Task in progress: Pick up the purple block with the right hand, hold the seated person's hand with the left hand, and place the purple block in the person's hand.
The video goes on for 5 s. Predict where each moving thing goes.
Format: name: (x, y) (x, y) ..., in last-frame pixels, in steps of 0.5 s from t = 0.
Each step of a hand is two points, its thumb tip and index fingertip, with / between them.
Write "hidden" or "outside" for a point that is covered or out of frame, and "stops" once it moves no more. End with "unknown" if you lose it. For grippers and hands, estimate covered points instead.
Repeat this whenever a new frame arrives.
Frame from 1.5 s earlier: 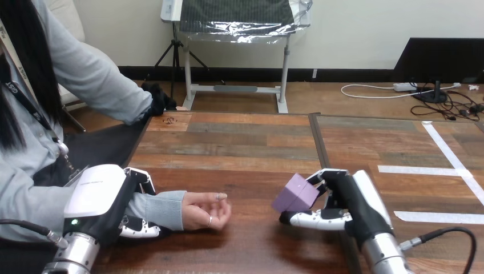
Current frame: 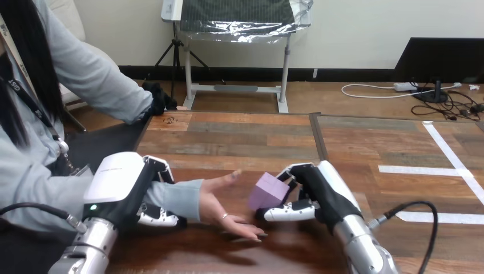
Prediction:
purple block: (268, 193) (260, 196) (257, 197) (257, 199) (257, 200) (258, 197) (258, 191) (259, 185) (259, 172) (259, 162) (257, 160)
left robot hand: (183, 223)/(172, 187) (190, 217)/(181, 182) (196, 213)/(187, 177) (198, 212)/(189, 177) (200, 213)/(191, 177) (201, 211)/(193, 175) (204, 207)/(195, 171) (207, 203)/(198, 165) (218, 196)/(206, 150) (226, 188)/(218, 137) (228, 184)/(222, 125)
right robot hand: (257, 215)/(275, 180) (250, 217)/(267, 182) (248, 218)/(264, 184) (249, 219)/(264, 184) (249, 219)/(264, 184) (249, 216)/(264, 181) (250, 210)/(265, 176) (250, 203)/(265, 169) (249, 186)/(267, 159) (247, 176)/(268, 149) (245, 176)/(265, 145)
human hand on the right: (240, 172)/(264, 233) (248, 167)/(266, 237) (258, 170)/(269, 242) (262, 178)/(271, 243) (262, 182)/(272, 243) (263, 179)/(273, 241) (264, 174)/(274, 235) (264, 167)/(275, 229) (262, 155)/(278, 215) (263, 143)/(277, 205) (260, 139)/(270, 202)

